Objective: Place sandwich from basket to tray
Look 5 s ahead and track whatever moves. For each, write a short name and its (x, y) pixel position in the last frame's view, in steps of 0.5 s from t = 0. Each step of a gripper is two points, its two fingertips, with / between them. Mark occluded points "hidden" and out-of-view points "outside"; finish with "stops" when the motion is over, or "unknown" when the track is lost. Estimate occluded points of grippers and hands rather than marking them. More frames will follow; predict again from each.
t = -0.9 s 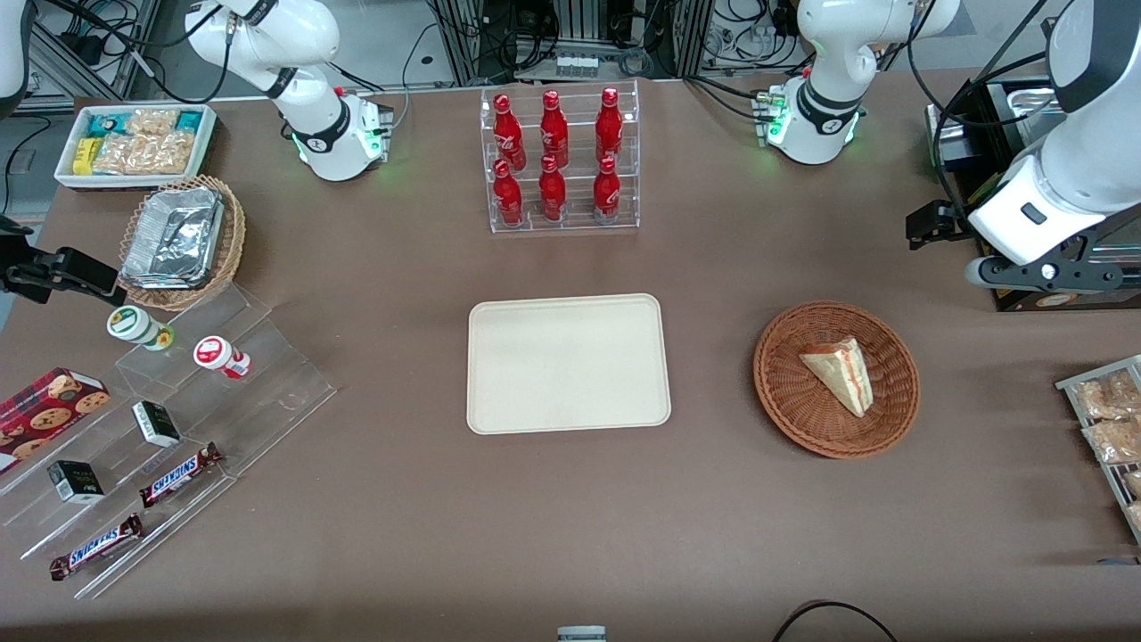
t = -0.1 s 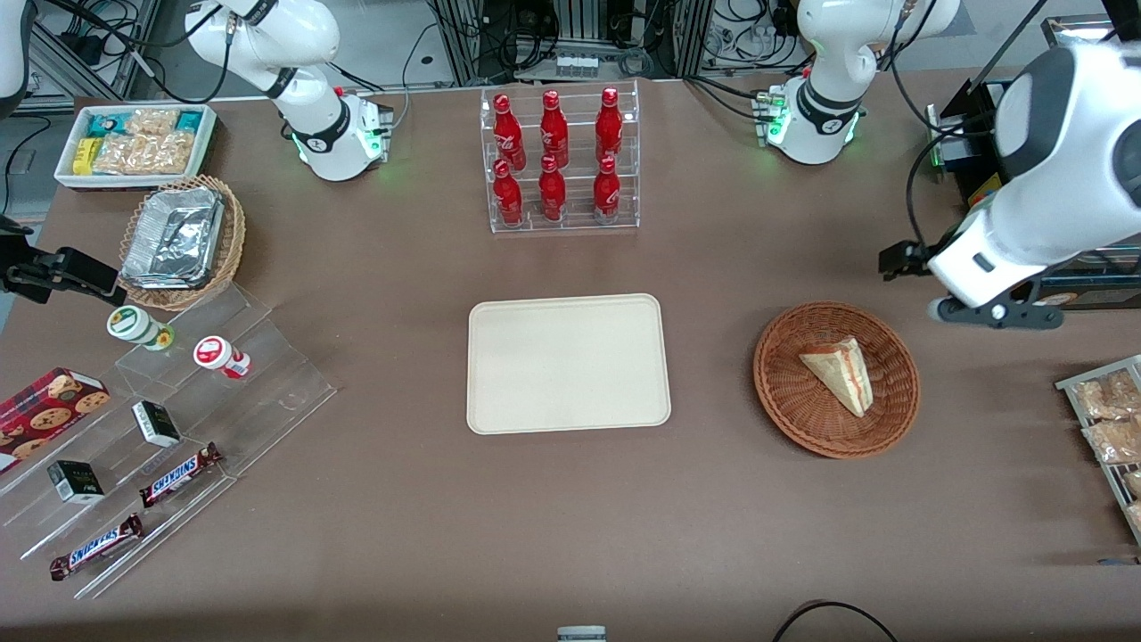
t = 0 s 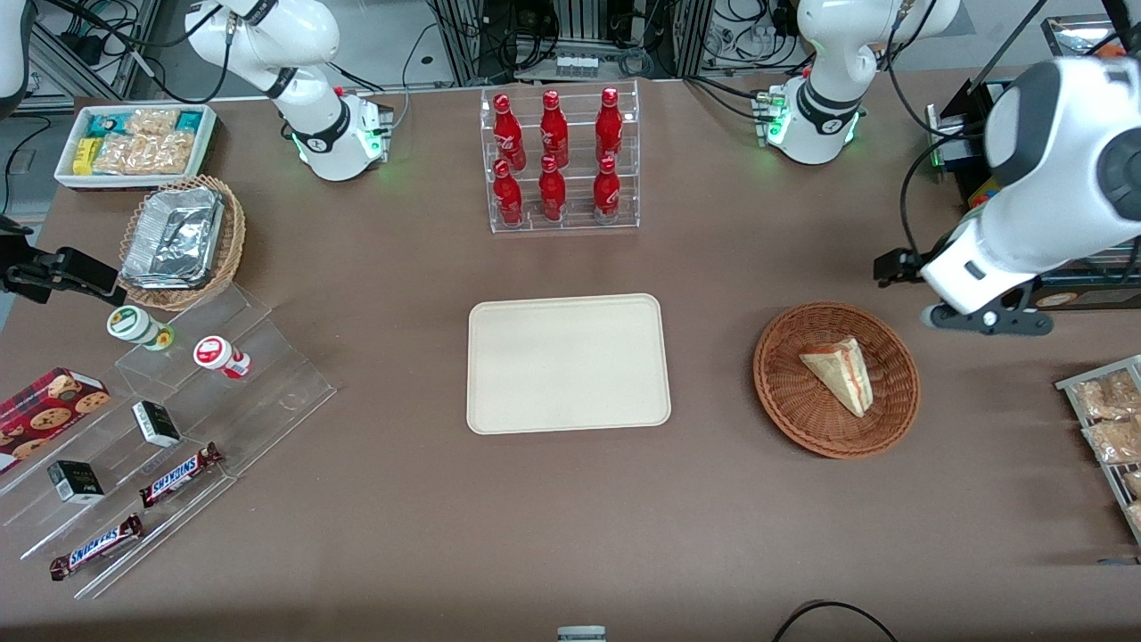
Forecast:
triangular sandwich: (841, 373) (841, 373) (841, 373) (841, 373) (841, 373) (846, 371) (772, 369) (691, 366) (606, 358) (575, 359) (570, 360)
gripper: (882, 283)/(947, 287) (847, 320)/(903, 324) (835, 351)/(882, 332) (830, 364)/(869, 337) (828, 371)/(861, 347) (839, 361)/(851, 352) (815, 353)/(823, 349) (696, 343)/(705, 341) (596, 337)/(604, 336) (568, 339)/(576, 338) (566, 342)/(576, 339)

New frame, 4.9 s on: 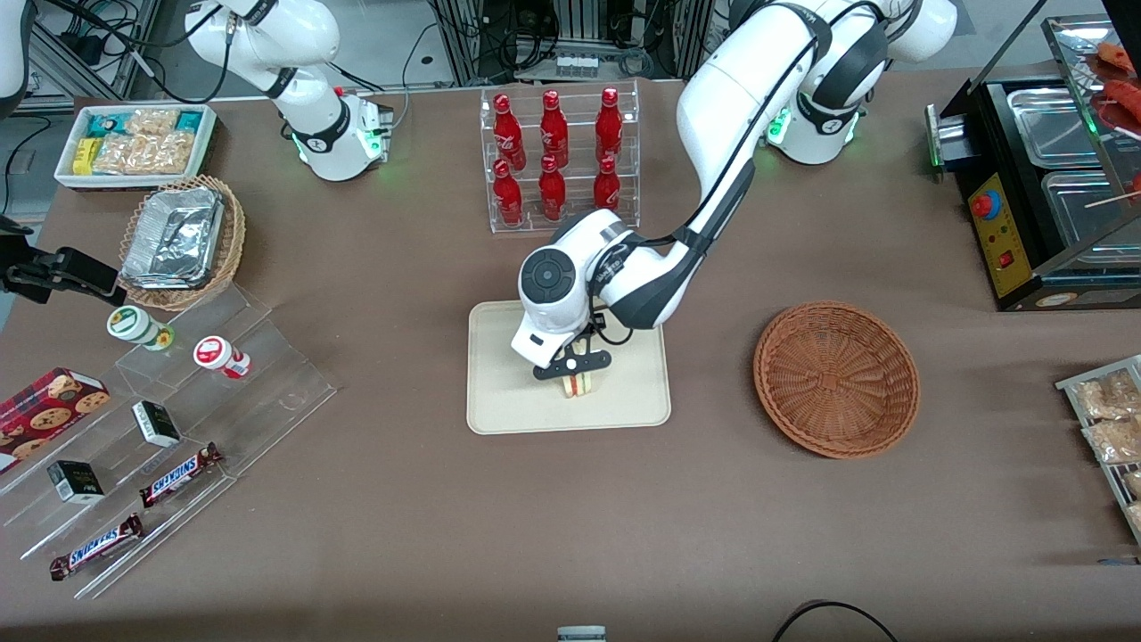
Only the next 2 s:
gripper: (566, 341)/(575, 339) (546, 346)/(584, 337) (547, 324)/(599, 315) (636, 338)/(690, 328) (747, 322)/(805, 320)

